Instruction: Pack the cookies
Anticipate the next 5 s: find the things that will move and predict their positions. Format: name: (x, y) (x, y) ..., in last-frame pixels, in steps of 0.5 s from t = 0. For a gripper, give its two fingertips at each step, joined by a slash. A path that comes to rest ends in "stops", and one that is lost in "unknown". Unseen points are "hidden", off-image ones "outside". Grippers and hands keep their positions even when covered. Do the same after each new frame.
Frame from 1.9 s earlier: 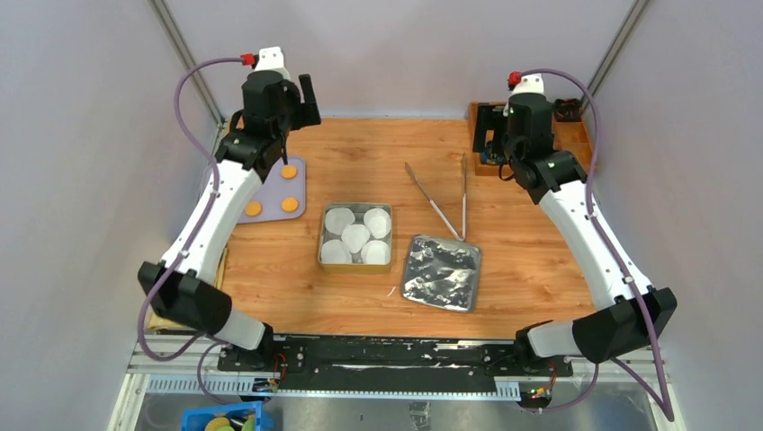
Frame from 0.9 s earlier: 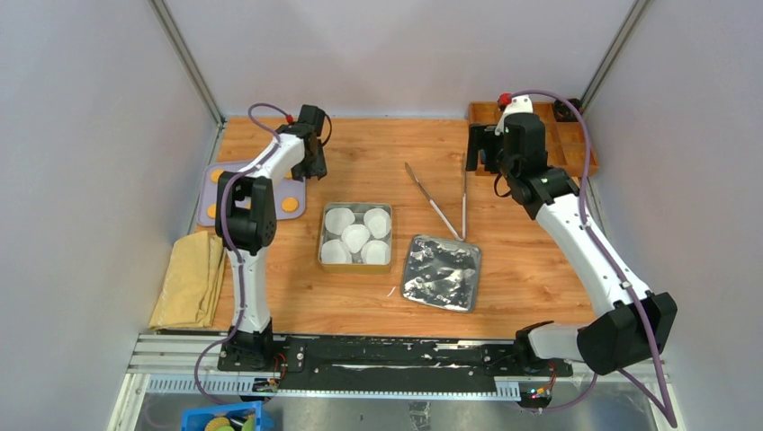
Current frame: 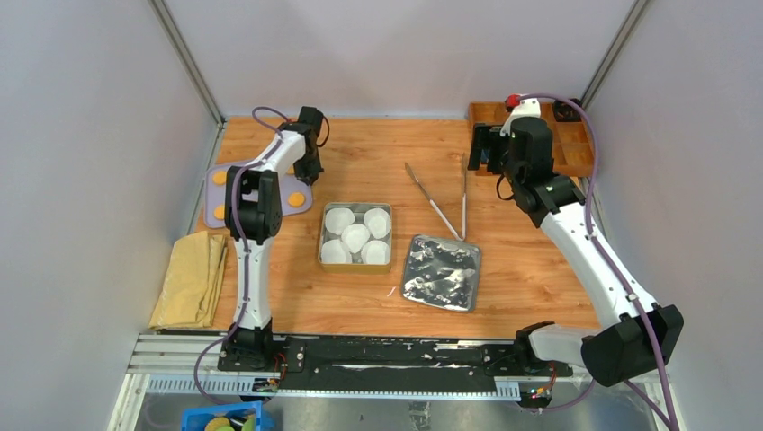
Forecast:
lavender tray: (259, 192) (302, 165) (343, 164) (353, 161) (359, 158) stops
metal tongs: (447, 196) (447, 196) (447, 196) (447, 196) (449, 196) (453, 195) (451, 187) (449, 181) (449, 178) (452, 175) (458, 173)
round orange cookie: (296, 199) (336, 178) (374, 184) (385, 181) (391, 179) stops
round orange cookie: hidden (304, 180) (340, 181) (350, 177) (356, 175) stops
round orange cookie: (219, 177) (269, 149) (313, 144) (322, 141) (327, 139) hidden hidden hidden hidden hidden hidden
robot's left gripper: (310, 184)/(311, 183) (351, 163)/(353, 163) (391, 172)/(392, 172) (407, 165)/(416, 163) (389, 159)/(407, 158) (374, 159)/(393, 160) (369, 165)/(389, 167) (369, 165)/(392, 168) stops
robot's right gripper: (473, 149)/(511, 149) (472, 154)/(510, 154) (469, 169)/(505, 169) (457, 192)/(490, 191) (446, 205)/(478, 202) (445, 209)/(476, 207) (439, 199)/(469, 196) (437, 193)/(466, 191) (437, 189)/(466, 189) (447, 189)/(455, 189) (456, 184)/(461, 184)

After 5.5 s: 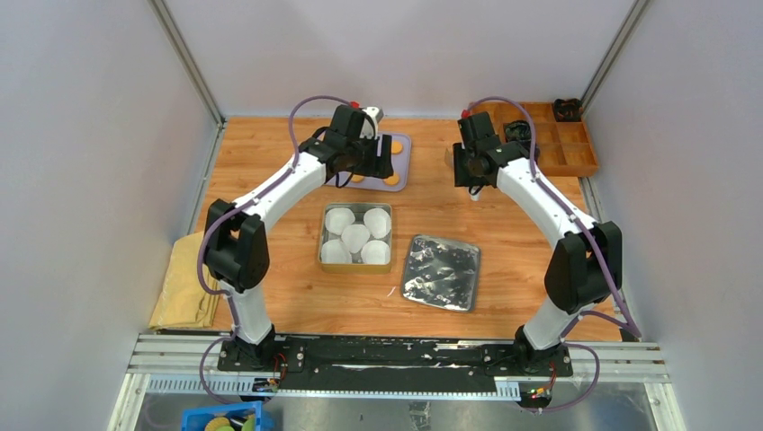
metal tongs: (465, 170) (447, 177) (418, 164) (408, 165) (407, 165) (407, 167) (400, 213) (399, 227) (398, 233) (364, 241) (361, 243)
round orange cookie: (395, 148) (395, 148) (394, 148) (393, 148) hidden (386, 148) (372, 193) (373, 209) (377, 220) (373, 227) hidden
robot's left gripper: (371, 169)/(394, 173) (359, 165)/(384, 168) (331, 163)/(357, 161) (328, 161)/(354, 159) (328, 161)/(354, 159) (326, 164)/(352, 162) (325, 174)/(350, 171) stops
robot's right gripper: (460, 182)/(472, 181) (446, 185)/(458, 183) (416, 175)/(430, 170) (405, 172)/(419, 167) (407, 174)/(419, 170) (411, 175)/(422, 171) (396, 220)/(407, 213) (401, 240)/(412, 232) (401, 248)/(418, 237) (397, 243)/(424, 226) (381, 259)/(406, 234)

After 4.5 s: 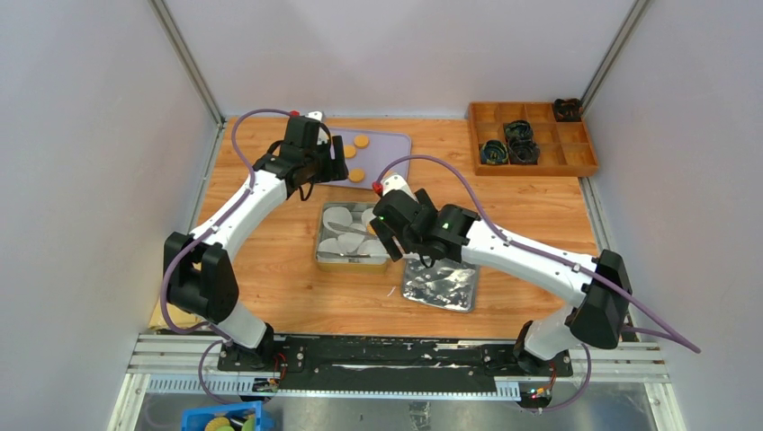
metal tongs: (361, 242) (361, 243) (361, 243) (369, 237) (373, 231) (382, 215) (431, 202) stops
robot's right gripper: (396, 243)/(424, 225) (380, 260)/(403, 234) (373, 258)/(393, 232) (380, 247)/(381, 245) (377, 238)/(379, 235) (385, 219)/(387, 216) (438, 201)/(442, 199) (435, 215)/(448, 211) (424, 209)/(448, 204) (423, 199)/(444, 197) (423, 201)/(446, 200)

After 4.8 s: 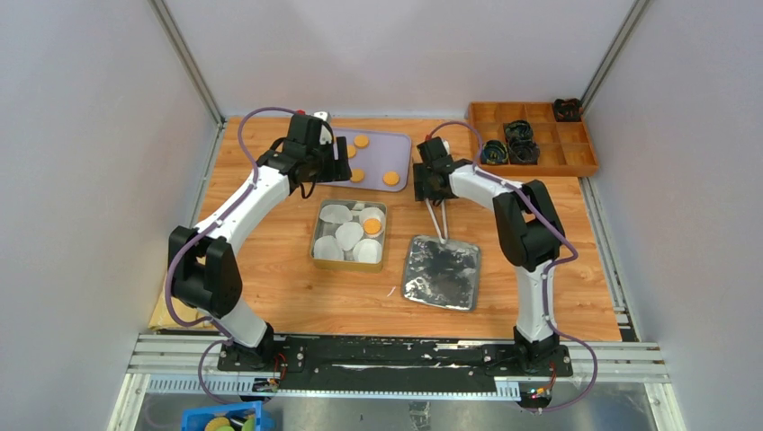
metal tongs: (436, 202) (435, 203) (436, 205) (444, 211) (447, 197) (433, 186) (408, 187) (407, 196) (407, 199) (402, 212) (397, 213)
robot's right gripper: (423, 200)/(445, 198) (422, 207)/(444, 205) (429, 209)/(438, 208) (444, 214)/(450, 213) (442, 206)/(457, 204) (425, 189)/(440, 186) (401, 192)/(416, 188) (401, 202)/(416, 198) (402, 206)/(415, 202) (397, 208)/(418, 201) (392, 210)/(418, 202)

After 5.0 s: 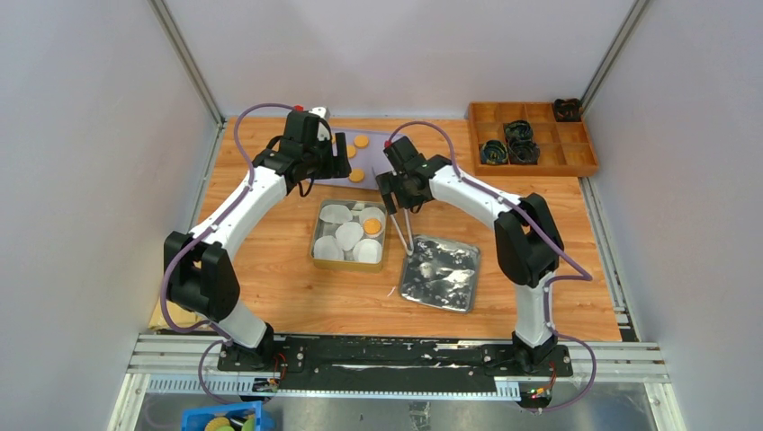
metal tongs: (397, 213) (398, 211) (399, 205) (398, 193) (392, 197) (382, 232) (378, 244) (370, 245) (362, 240) (363, 240) (367, 234)
round orange cookie: hidden (386, 180) (388, 178) (389, 177) (378, 180) (359, 215) (354, 230) (350, 229) (346, 223) (347, 225) (348, 236)
robot's left gripper: (324, 170)/(350, 169) (324, 170)/(350, 169) (324, 170)/(350, 169) (324, 170)/(350, 169) (324, 170)/(350, 169) (309, 140)/(338, 136) (303, 145)/(332, 141) stops
robot's right gripper: (392, 211)/(418, 202) (396, 227)/(417, 220) (400, 222)/(410, 219) (398, 203)/(408, 199) (398, 198)/(409, 193) (386, 250)/(396, 242) (381, 262)/(390, 255) (377, 262)/(386, 254) (372, 254)/(381, 246) (371, 255)/(382, 245) (374, 250)/(379, 245)

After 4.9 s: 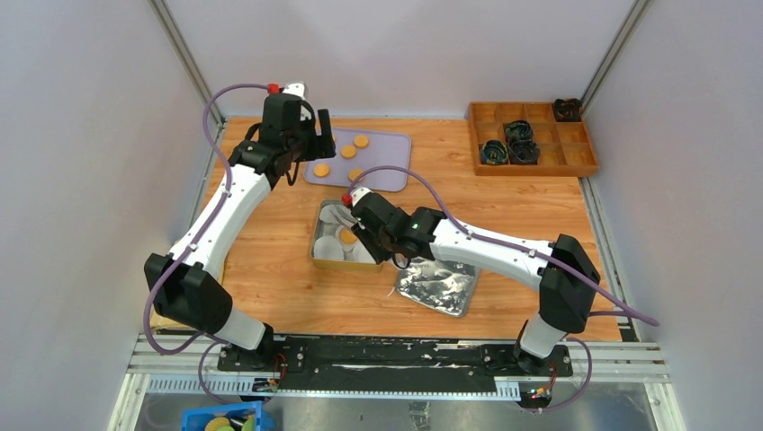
metal tongs: (365, 236) (386, 218) (382, 199) (385, 193) (390, 190) (392, 188) (395, 189) (396, 179) (394, 166) (387, 163) (381, 165)
round orange cookie: (356, 175) (356, 175) (356, 175) (340, 175) stops
robot's right gripper: (372, 252)/(379, 246) (395, 225)/(401, 221) (384, 209)/(393, 205) (370, 199)/(388, 190) (394, 194)/(413, 188) (389, 199)/(408, 193) (394, 203)/(403, 200) (401, 189)/(407, 187) (394, 173)/(404, 170) (384, 172)/(394, 169) (381, 181)/(393, 177)

